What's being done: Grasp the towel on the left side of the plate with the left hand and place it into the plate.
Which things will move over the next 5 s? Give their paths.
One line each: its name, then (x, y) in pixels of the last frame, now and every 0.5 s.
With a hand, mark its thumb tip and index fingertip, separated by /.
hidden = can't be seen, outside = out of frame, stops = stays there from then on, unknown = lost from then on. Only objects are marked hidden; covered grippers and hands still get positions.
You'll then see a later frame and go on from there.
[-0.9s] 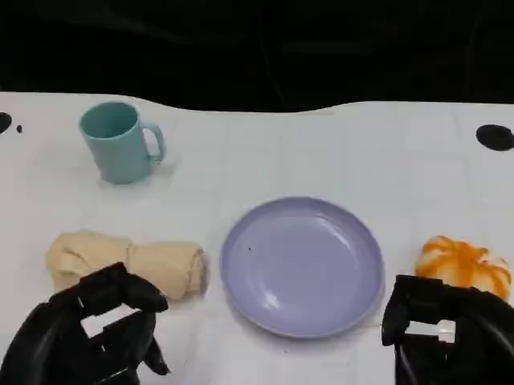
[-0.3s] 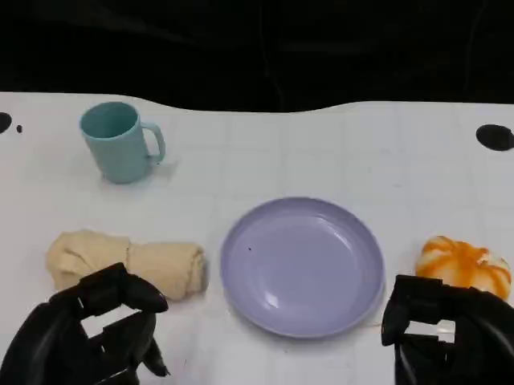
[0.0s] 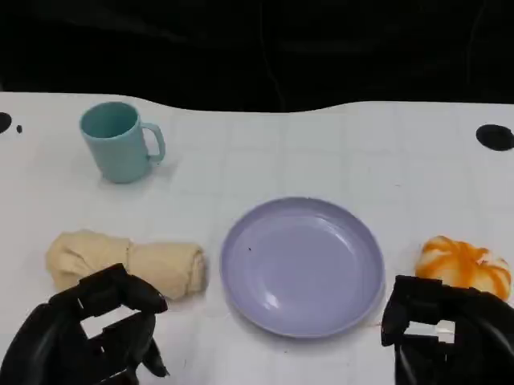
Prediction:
rolled beige towel: (125, 266) (125, 266) (125, 266) (125, 266) (122, 261) (123, 262) (137, 252) (213, 232) (272, 236) (295, 253) (296, 243)
left robot hand: (152, 316)/(165, 309) (162, 317)/(172, 276) (156, 315)/(166, 231) (152, 304)/(162, 210) (138, 287)/(152, 222) (127, 286)/(148, 238) (138, 279)/(166, 230) (213, 260)/(240, 209) (270, 261)/(299, 211) (291, 279)/(320, 216) (277, 278)/(303, 199)

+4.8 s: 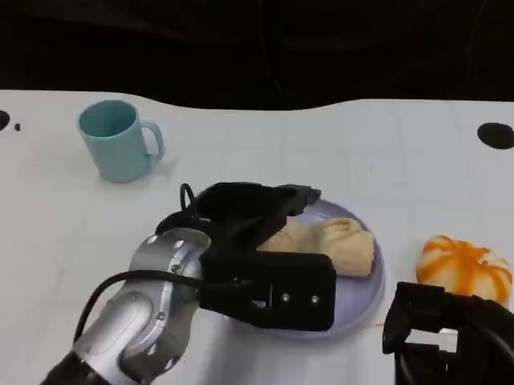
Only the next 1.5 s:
left robot hand: (293, 278)/(320, 193) (252, 278)/(276, 207) (210, 278)/(232, 222) (186, 278)/(206, 230)

